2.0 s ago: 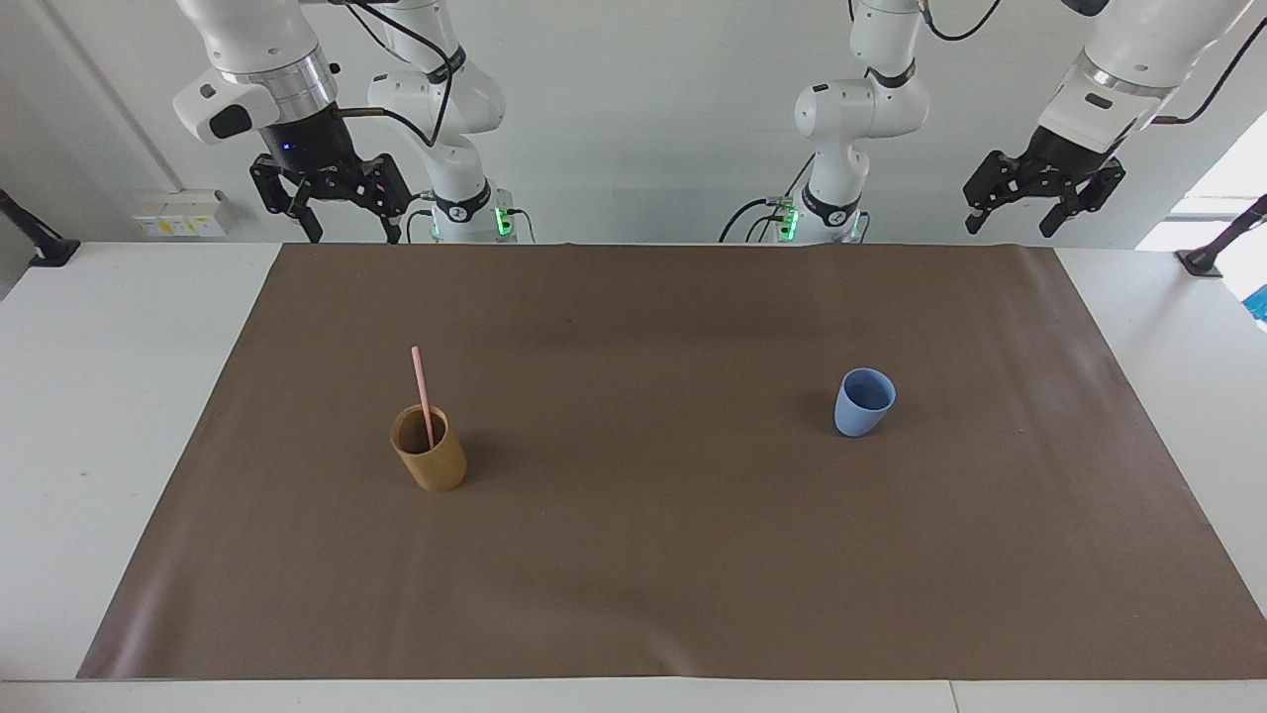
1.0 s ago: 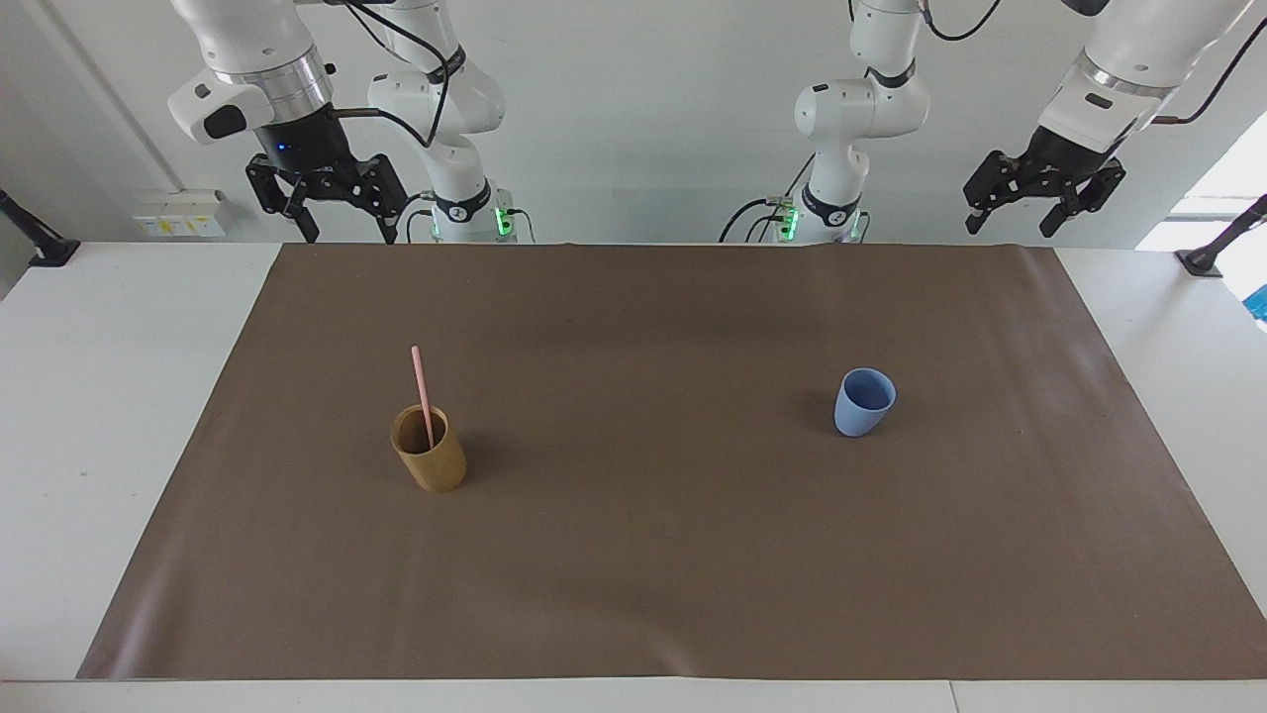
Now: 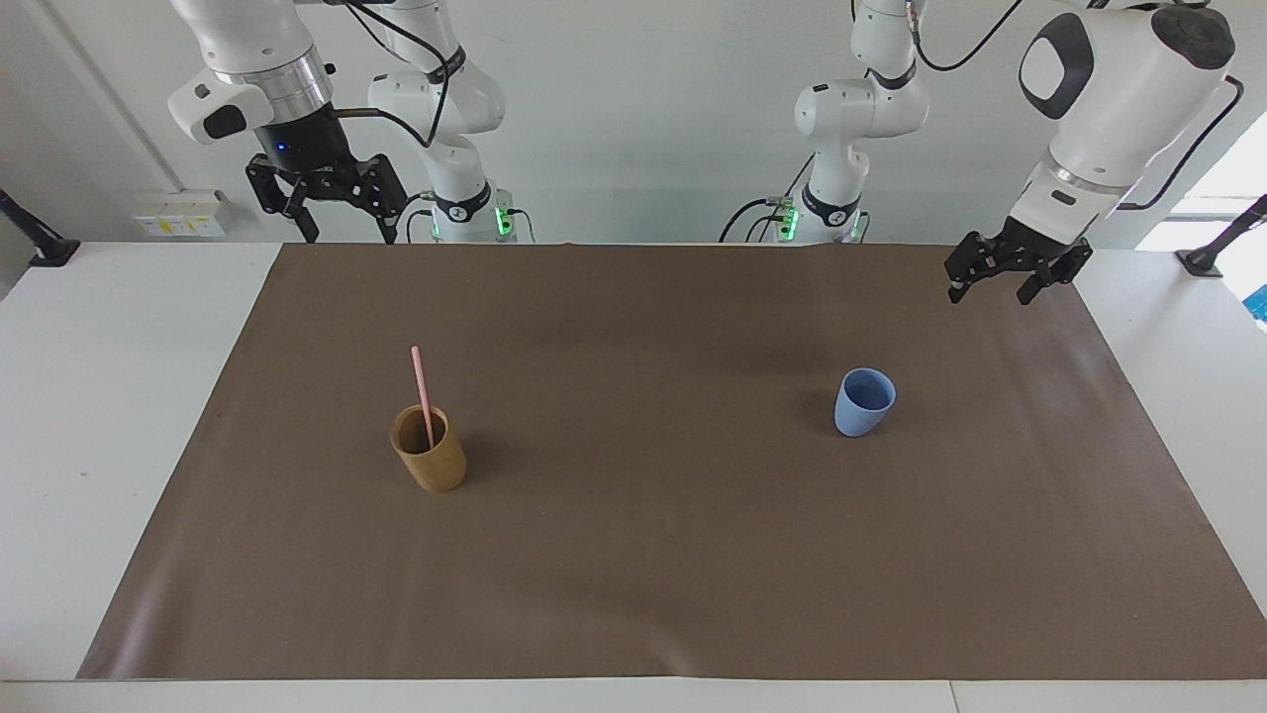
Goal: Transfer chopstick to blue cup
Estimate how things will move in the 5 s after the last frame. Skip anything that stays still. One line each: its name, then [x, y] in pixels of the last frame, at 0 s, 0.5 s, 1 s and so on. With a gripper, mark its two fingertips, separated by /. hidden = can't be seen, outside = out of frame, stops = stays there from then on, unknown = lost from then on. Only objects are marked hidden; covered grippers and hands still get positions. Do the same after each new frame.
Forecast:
blue cup: [863, 402] [863, 402] [863, 402] [863, 403] [859, 406] [801, 392] [700, 398] [644, 402] stops
robot's left gripper: [960, 297]/[1024, 298] [918, 372]/[971, 363] [868, 397]/[916, 386] [877, 403]/[905, 395] [895, 398]/[897, 397] [839, 373]/[841, 371] [706, 387]/[709, 386] [659, 392]/[662, 391] [653, 407]/[680, 397] [752, 390]/[813, 377] [939, 326]/[1006, 325]
robot's right gripper: [315, 236]/[389, 238] [315, 236]/[389, 238] [316, 236]/[390, 238] [317, 236]/[390, 238] [317, 236]/[391, 238] [317, 236]/[390, 238] [316, 237]/[390, 238] [319, 255]/[392, 256] [340, 307]/[409, 308] [368, 347]/[436, 347] [380, 367]/[444, 366]

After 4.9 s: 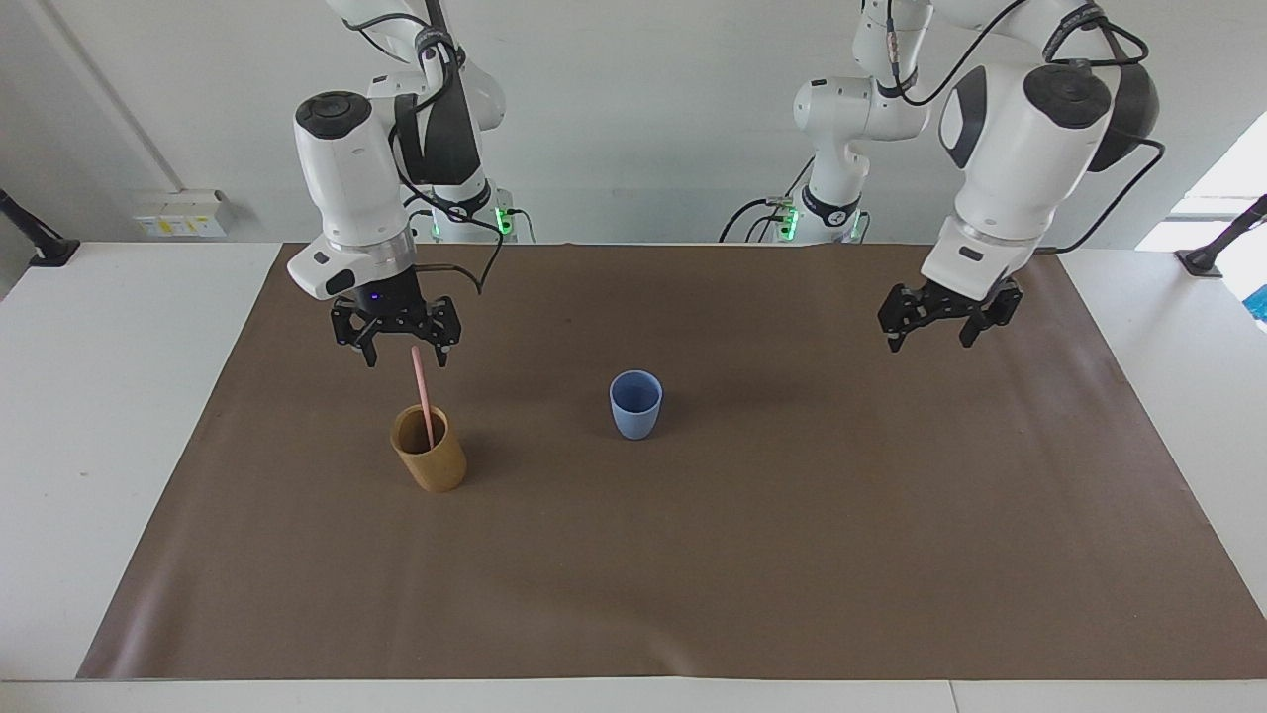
pink chopstick: [426, 410] [426, 410] [423, 414] [416, 416] [404, 378] [426, 336] [500, 327] [598, 338] [652, 346] [660, 347] [650, 345]
robot's left gripper: [899, 346]/[965, 342] [994, 266]/[1064, 268] [989, 246]/[1061, 250] [987, 233]/[1058, 236] [977, 225]/[1046, 228] stops
robot's right gripper: [375, 361]/[440, 360] [385, 370]/[446, 367] [408, 372]/[420, 371] [406, 370]/[413, 370] [382, 322]/[389, 322] [408, 270]/[415, 269] [486, 264]/[492, 265] [589, 277]/[594, 280] [645, 298]/[649, 300] [646, 297]/[651, 300] [636, 294]/[641, 296]

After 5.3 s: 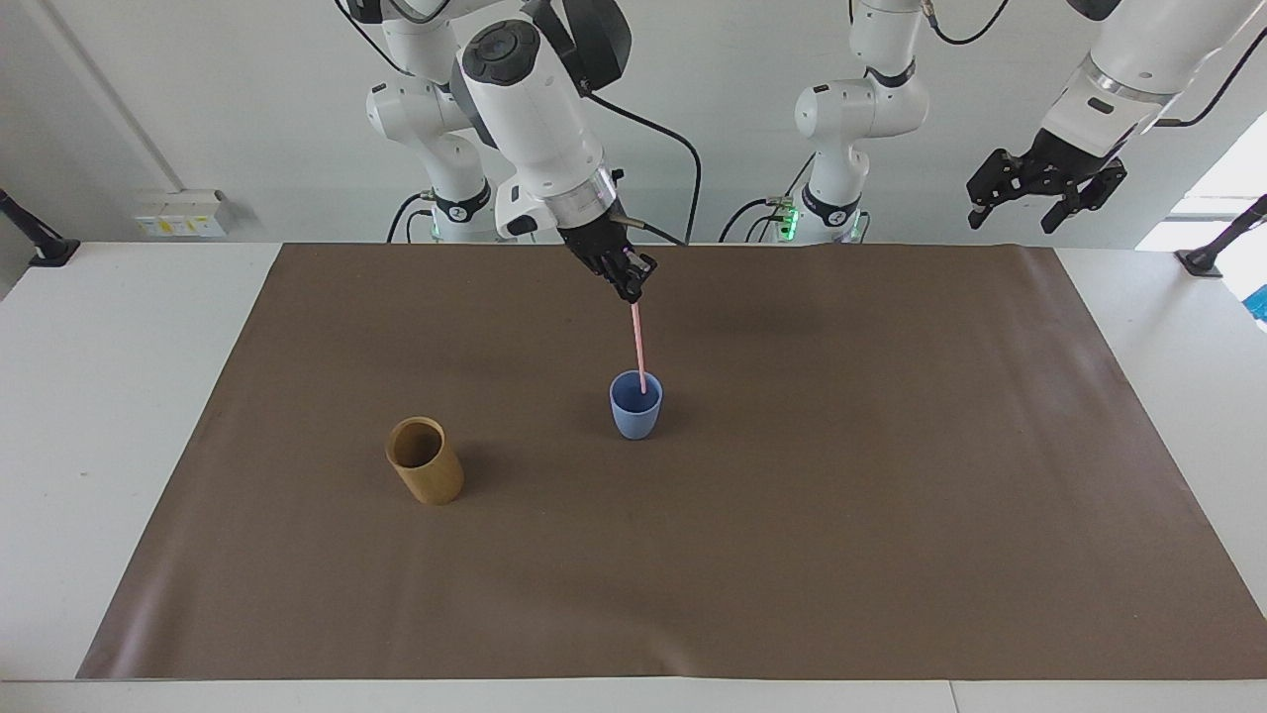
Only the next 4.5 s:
pink chopstick: [637, 343] [630, 364] stops
robot's right gripper: [628, 293]/[633, 296] [621, 314]/[626, 316] [621, 323]/[633, 329] [617, 318]/[640, 329] [547, 305]/[592, 317] [411, 281]/[482, 285] [352, 256]/[426, 257] [328, 241]/[402, 244] [314, 241]/[388, 246] [315, 240]/[389, 245]

